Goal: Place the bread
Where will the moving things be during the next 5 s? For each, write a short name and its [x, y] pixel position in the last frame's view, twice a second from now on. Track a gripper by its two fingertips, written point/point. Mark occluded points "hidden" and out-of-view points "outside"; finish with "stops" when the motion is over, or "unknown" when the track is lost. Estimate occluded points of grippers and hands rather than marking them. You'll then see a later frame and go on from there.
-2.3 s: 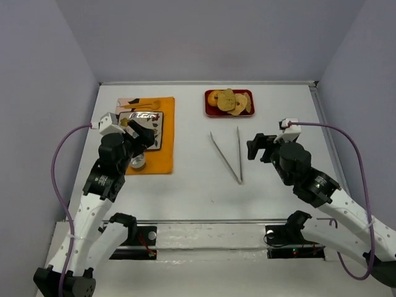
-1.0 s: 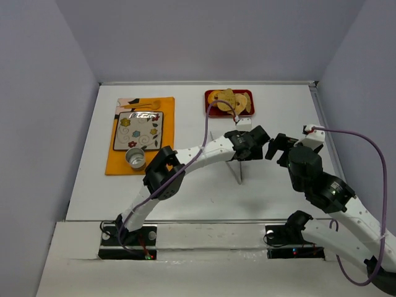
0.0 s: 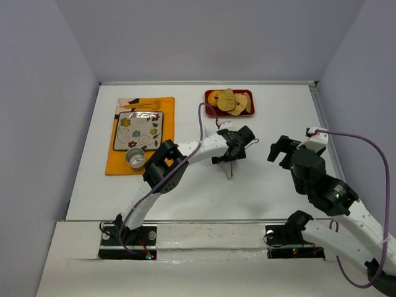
metal tongs: [225, 152] [224, 150] [223, 149] [222, 135] [211, 117] [208, 117] [209, 117] [209, 117] [208, 119] stops
robot's left gripper: [217, 161]/[236, 158] [214, 153]/[233, 150] [217, 151]/[228, 150] [214, 144]/[224, 144] [206, 117]/[218, 118] [205, 117]/[214, 117] [202, 118]/[212, 117] [204, 121]/[213, 118] [202, 123]/[211, 120] [198, 123]/[208, 120] [202, 121]/[212, 119]
robot's right gripper: [274, 143]/[298, 149] [277, 142]/[301, 149] [279, 142]/[303, 149] [283, 141]/[305, 149] [283, 141]/[306, 149] [277, 141]/[301, 148] [279, 140]/[303, 148] [278, 139]/[303, 147] stops

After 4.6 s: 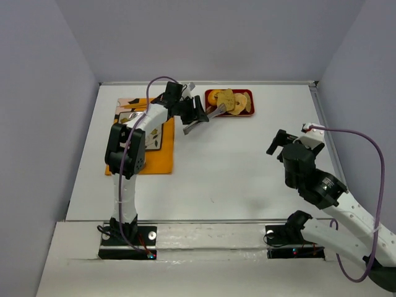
metal tongs: [205, 119] [206, 118] [208, 117] [209, 116] [201, 107] [188, 105] [154, 120] [138, 138] [132, 145] [129, 138] [138, 123]
bread slice: [226, 100] [229, 99] [233, 98] [236, 98] [229, 85] [212, 79] [166, 90] [144, 109] [138, 122] stops
robot's left gripper: [199, 123]/[209, 120] [203, 121]/[212, 118] [205, 122]/[212, 119] [209, 118]/[212, 117] [205, 110]/[208, 108] [193, 105]/[195, 104] [155, 117]/[157, 115] [133, 143]/[135, 140] [132, 154]/[137, 148] [125, 146]/[133, 137] [134, 129]/[143, 123]

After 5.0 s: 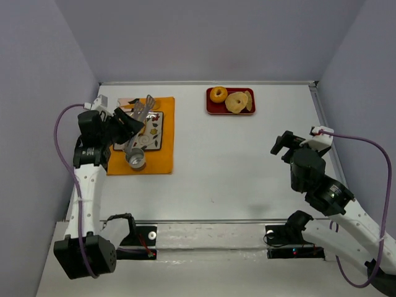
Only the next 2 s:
metal tongs: [138, 123] [184, 131] [196, 146] [196, 149] [196, 150]
robot's left gripper: [134, 129]/[143, 123] [178, 133]/[188, 131] [186, 148]/[205, 147] [180, 131]/[202, 129] [125, 133]/[146, 120]

